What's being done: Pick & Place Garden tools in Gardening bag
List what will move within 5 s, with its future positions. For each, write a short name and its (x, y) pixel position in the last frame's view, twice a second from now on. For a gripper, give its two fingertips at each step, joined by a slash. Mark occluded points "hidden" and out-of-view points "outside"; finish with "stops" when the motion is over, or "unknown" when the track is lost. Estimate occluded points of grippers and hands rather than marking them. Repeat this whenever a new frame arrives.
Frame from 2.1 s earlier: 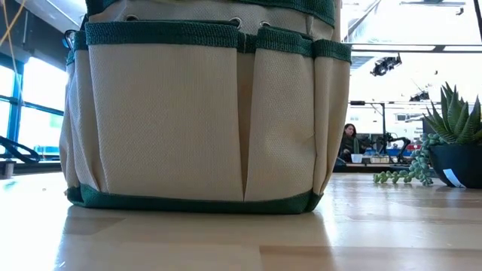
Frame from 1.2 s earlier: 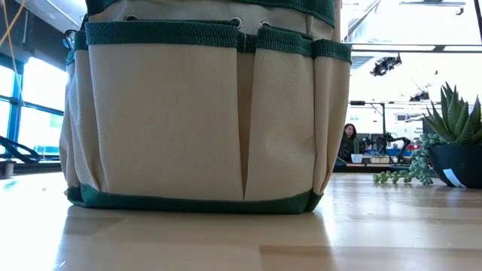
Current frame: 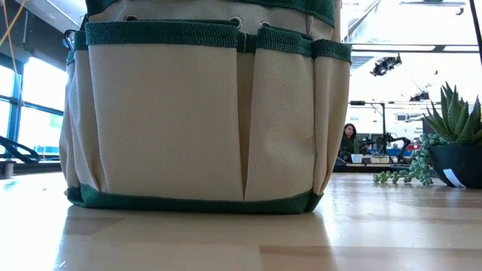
beige and green gardening bag: (205, 102) (208, 102) (206, 98) (208, 98) (220, 98) (231, 98) (248, 98) (266, 98) stops
robot's right gripper: outside (213, 30)/(212, 34) outside outside outside (210, 9)/(209, 17) outside/(219, 1) (254, 20)/(253, 27) outside (277, 25)/(278, 30) outside/(253, 2)

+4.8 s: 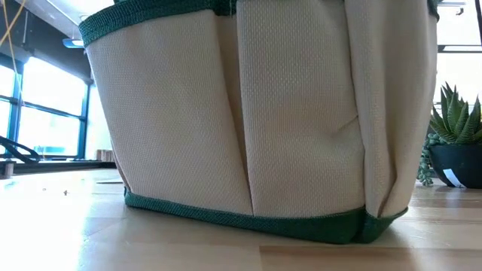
beige and green gardening bag: (263, 97) (263, 97) (263, 97) (263, 97) (263, 97) (263, 97) (263, 97) (259, 101) (254, 104) (250, 107) (249, 106)
dark pruning shears: hidden hidden hidden hidden hidden hidden hidden hidden hidden (429, 43) (421, 50)
robot's left gripper: outside outside outside outside outside outside outside outside (144, 56)/(148, 58) (149, 67)/(150, 72) (136, 69)/(129, 74)
robot's right gripper: (266, 10)/(267, 16) outside outside outside outside outside (357, 14)/(356, 12) (364, 18)/(362, 16) (377, 18)/(375, 16) (436, 60)/(431, 58) (434, 75)/(428, 74)

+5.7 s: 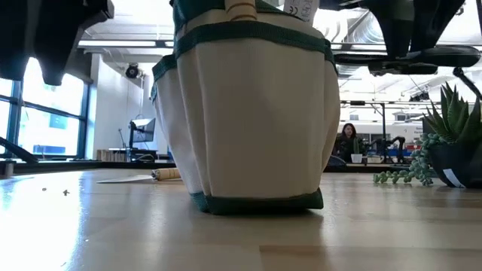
beige and green gardening bag: (247, 105) (248, 105) (248, 104) (249, 103) (256, 104) (266, 105) (266, 105) (265, 105) (262, 105) (259, 105) (247, 105)
dark pruning shears: (410, 59) (412, 61) (414, 63) (416, 65) (446, 9) hidden hidden hidden hidden (340, 32) (331, 28)
robot's left gripper: (64, 62)/(29, 52) (36, 52)/outside (36, 52)/outside (47, 53)/(1, 38) (63, 50)/(29, 41) (66, 50)/(34, 40) (47, 28)/outside (115, 36)/(103, 31) (117, 40)/(107, 35) (119, 40)/(109, 35) (135, 35)/(133, 42)
robot's right gripper: (408, 74)/(402, 74) (408, 92)/(402, 92) (434, 95)/(427, 96) (409, 79)/(404, 79) (432, 20)/(426, 21) outside outside outside (331, 12)/(329, 17) (318, 45)/(317, 49) (309, 42)/(308, 46)

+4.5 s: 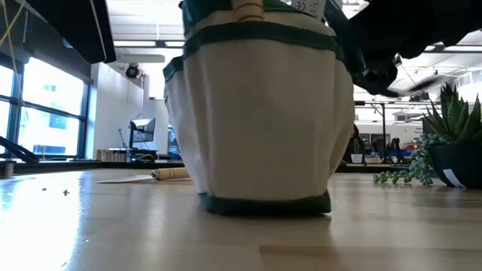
beige and green gardening bag: (259, 105) (247, 105) (236, 105) (238, 105) (241, 105) (241, 106) (240, 106) (238, 106) (236, 107) stops
dark pruning shears: (340, 32) (331, 28) (322, 24) (319, 29) (315, 34) (314, 45) (314, 57) (316, 61) (318, 65) (320, 69) (325, 75)
robot's left gripper: (119, 40)/(109, 35) (135, 35)/(133, 42) (136, 108)/(135, 127) (134, 116)/(133, 135) (133, 116)/(132, 134) (133, 115)/(132, 134) (131, 117)/(129, 135) stops
robot's right gripper: (318, 45)/(317, 49) (309, 42)/(308, 46) (305, 35)/(305, 40) (300, 63)/(301, 65) (310, 70)/(309, 73) (300, 80)/(300, 83) (306, 83)/(304, 88) (310, 87)/(305, 95) (318, 105)/(313, 113) (322, 73)/(315, 90) (331, 90)/(323, 107)

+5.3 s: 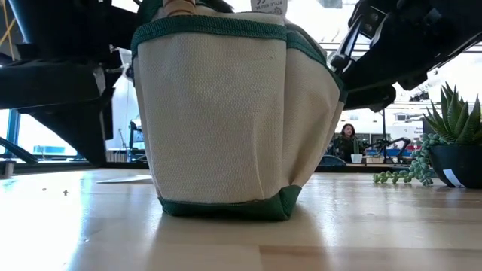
beige and green gardening bag: (233, 108) (225, 108) (219, 108) stops
robot's left gripper: (114, 119)/(107, 139) (110, 119)/(102, 139) (86, 83)/(73, 94) (75, 70)/(58, 80) outside outside outside (240, 21)/(246, 23) (244, 50)/(252, 51) (257, 79)/(263, 77) (253, 116)/(257, 112)
robot's right gripper: (331, 88)/(322, 105) (351, 64)/(338, 89) (372, 38)/(356, 68) (377, 30)/(359, 64) (402, 3)/(373, 49) outside outside (326, 41)/(323, 55) (329, 63)/(327, 73) (335, 78)/(333, 88) (338, 81)/(335, 90)

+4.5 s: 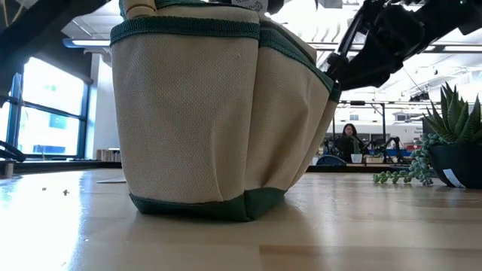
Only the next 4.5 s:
robot's left gripper: (257, 79)/(263, 77) (253, 116)/(257, 112) (254, 143)/(258, 141) (256, 151)/(261, 150) (252, 163)/(257, 164) (247, 170)/(249, 170) (260, 118)/(260, 118) outside outside outside
robot's right gripper: (335, 78)/(333, 88) (338, 81)/(335, 90) (341, 82)/(337, 92) (343, 85)/(339, 94) (346, 85)/(341, 94) (347, 93)/(342, 102) (346, 86)/(339, 98) (346, 61)/(336, 79) outside/(340, 27) outside/(347, 2)

